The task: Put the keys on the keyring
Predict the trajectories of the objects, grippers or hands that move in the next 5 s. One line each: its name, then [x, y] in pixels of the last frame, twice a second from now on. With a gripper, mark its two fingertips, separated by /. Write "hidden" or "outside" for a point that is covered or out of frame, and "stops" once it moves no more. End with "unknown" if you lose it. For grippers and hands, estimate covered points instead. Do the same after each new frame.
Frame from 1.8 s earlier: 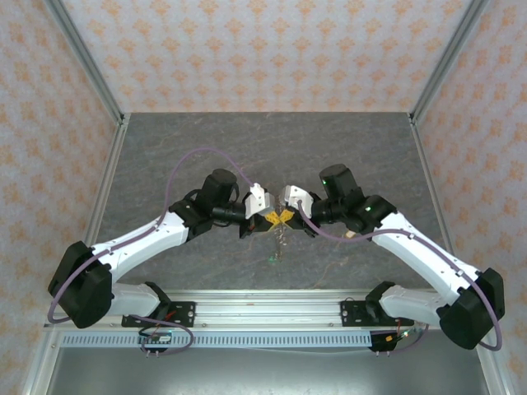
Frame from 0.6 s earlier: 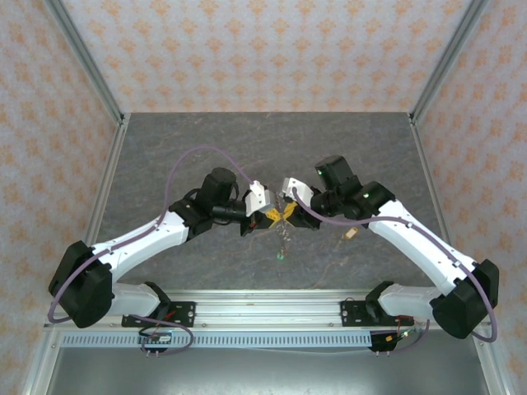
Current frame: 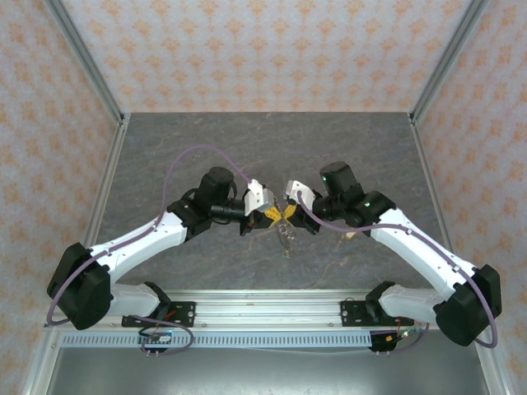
metal keyring plate with small rings: [280, 222] [279, 223] [277, 224] [265, 224] [246, 224] [253, 229] [268, 236] [276, 241] stops
key with green tag: [287, 253] [282, 253] [286, 257] [270, 256] [247, 251] [244, 250] [249, 251] stops
key with purple tag: [282, 216] [283, 215] [280, 219] [269, 223] [254, 223] [264, 229] [285, 237] [299, 242] [304, 248] stops
robot's left gripper: [280, 218]/[280, 218] [279, 217]/[279, 217] [276, 220]/[276, 220] [269, 216]/[269, 216] [242, 213]/[242, 213] [256, 223]/[256, 223] [280, 232]/[280, 232] [292, 234]/[293, 237] [290, 216]/[292, 221] [222, 174]/[252, 179] [227, 199]/[254, 196]
robot's right gripper: [285, 216]/[285, 215] [290, 215]/[290, 214] [289, 214]/[289, 213] [290, 219]/[294, 210] [294, 210]/[300, 202] [297, 205]/[304, 198] [311, 197]/[321, 193] [324, 198]/[336, 198] [320, 205]/[330, 207] [306, 212]/[317, 216] [302, 219]/[312, 225]

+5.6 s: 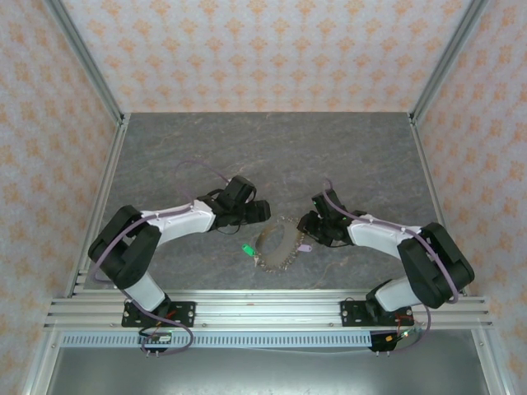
metal keyring plate with small rings: [279, 244] [279, 244] [279, 244] [278, 244] [278, 244] [278, 244] [277, 244] [275, 231] [273, 219] [271, 207] [269, 204]
key with green tag: [250, 253] [250, 253] [250, 253] [250, 253] [250, 253] [249, 253] [249, 253] [250, 250] [252, 242] [254, 232] [253, 233]
key with purple tag: [304, 248] [304, 248] [304, 248] [304, 248] [303, 248] [303, 248] [303, 248] [294, 238] [291, 230] [290, 222] [289, 217]
robot's left gripper: [246, 215]/[266, 212] [259, 226]/[272, 224] [262, 225]/[269, 224] [263, 225]/[269, 224] [263, 225]/[269, 224] [263, 225]/[269, 224] [263, 225]/[269, 224] [254, 217]/[272, 214] [253, 196]/[267, 190] [261, 189]/[265, 187] [264, 185]/[264, 185]
robot's right gripper: [301, 228]/[309, 233] [298, 228]/[304, 233] [297, 230]/[302, 233] [296, 228]/[301, 232] [296, 229]/[301, 233] [294, 230]/[299, 233] [290, 228]/[293, 229] [291, 217]/[291, 217] [292, 192]/[292, 192] [291, 187]/[291, 187] [291, 185]/[292, 185]

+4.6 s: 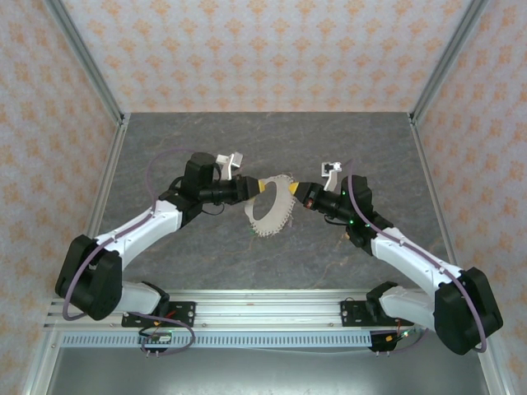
metal keyring plate with small rings: [271, 205] [269, 204] [260, 199] [254, 196] stops
key with green tag: [254, 230] [253, 234] [240, 231] [227, 219] stops
key with purple tag: [290, 221] [289, 216] [280, 210] [270, 208] [264, 216] [262, 221] [263, 221] [264, 219] [264, 218] stops
robot's left gripper: [262, 189]/[265, 188] [263, 184]/[264, 184] [253, 179]/[253, 179] [253, 177]/[253, 177] [260, 179]/[260, 179] stops
robot's right gripper: [292, 187]/[292, 187] [290, 184]/[292, 185] [303, 182]/[310, 181] [285, 212]/[290, 205] [269, 217]/[273, 211] [265, 221]/[268, 217] [260, 220]/[263, 215] [260, 217]/[264, 212] [261, 219]/[264, 213] [260, 215]/[264, 208] [262, 211]/[265, 207]

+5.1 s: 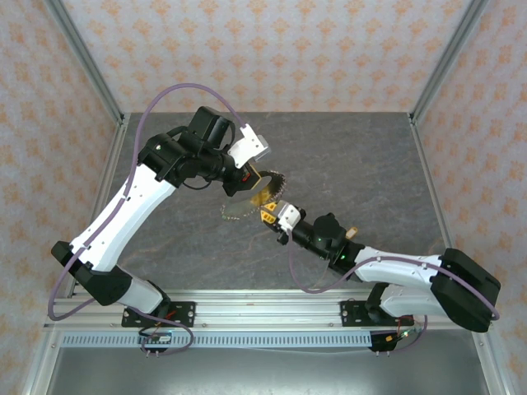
metal keyring plate with small rings: [254, 194] [254, 194] [254, 193] [255, 193] [256, 194] [249, 201] [252, 203] [253, 203] [265, 215] [272, 227] [275, 232]
key with green tag: [224, 216] [225, 216] [226, 217] [229, 220] [234, 224] [237, 234] [233, 230] [226, 230] [256, 245] [256, 245] [263, 252]
key with purple tag: [265, 214] [266, 213] [267, 211] [265, 211] [268, 214] [272, 217] [273, 218] [271, 215] [274, 218] [277, 229] [279, 234]
robot's left gripper: [259, 179]/[259, 179] [259, 177]/[259, 177] [259, 177]/[259, 177] [258, 175]/[258, 175] [253, 176]/[255, 177] [248, 186]/[255, 187] [249, 189]/[257, 190] [248, 191]/[256, 192] [239, 194]/[254, 194] [219, 183]/[238, 184] [221, 181]/[239, 189]
robot's right gripper: [262, 210]/[265, 206] [261, 208]/[263, 204] [263, 204]/[263, 204] [267, 203]/[267, 203] [272, 206]/[272, 206] [271, 209]/[271, 209] [273, 210]/[273, 210] [269, 207]/[269, 207] [269, 208]/[269, 208] [274, 221]/[274, 221] [276, 227]/[276, 227]

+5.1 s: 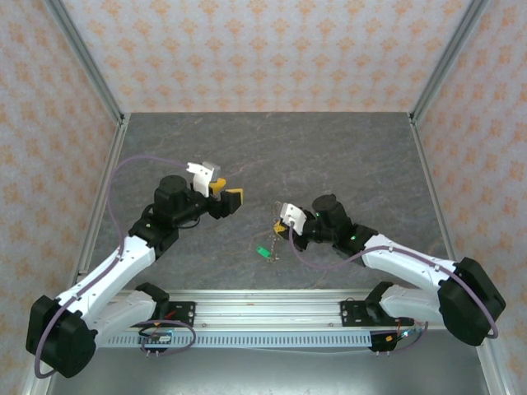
key with green tag: [265, 253] [268, 256] [270, 259] [271, 260] [271, 260] [271, 261] [276, 262] [276, 261] [277, 263] [275, 261] [282, 256]
robot's left gripper: [226, 182]/[242, 191] [261, 213]/[266, 224] [266, 220]/[269, 232] [270, 228]/[271, 236] [272, 230]/[273, 236] [273, 231]/[273, 231] [274, 231]/[274, 231] [275, 229]/[275, 229] [274, 229]/[275, 233] [274, 231]/[274, 231] [275, 226]/[275, 226]
robot's right gripper: [276, 227]/[276, 227] [276, 229]/[276, 229] [278, 232]/[278, 232] [277, 232]/[277, 232] [276, 232]/[276, 232] [276, 231]/[276, 231] [278, 232]/[278, 229] [279, 229]/[279, 229] [277, 229]/[277, 229] [276, 229]/[276, 229] [289, 216]/[293, 209]

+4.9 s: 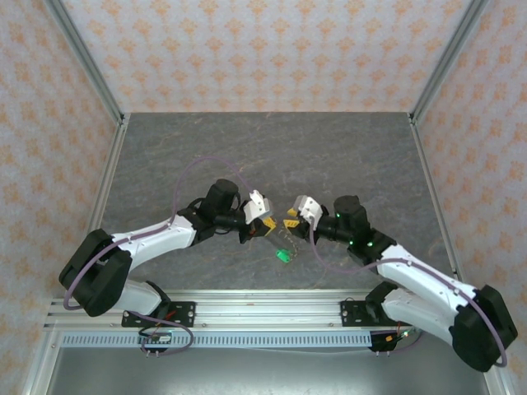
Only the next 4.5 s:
metal keyring plate with small rings: [280, 232] [273, 231] [271, 224] [269, 220] stops
key with green tag: [283, 256] [275, 256] [266, 250] stops
key with purple tag: [287, 235] [278, 228] [276, 223] [274, 218] stops
key with orange tag: hidden [347, 236] [347, 236] [347, 236] [347, 236] [344, 235] [337, 233] [332, 232] stops
robot's left gripper: [275, 226]/[275, 226] [273, 221]/[273, 221] [271, 217]/[271, 217] stops
robot's right gripper: [285, 220]/[289, 213] [323, 186]/[331, 185] [348, 197]/[355, 202] [349, 212]/[356, 217] [350, 224]/[355, 228] [346, 233]/[351, 237] [337, 231]/[342, 234] [329, 224]/[337, 227] [330, 228]/[338, 230] [330, 229]/[336, 231]

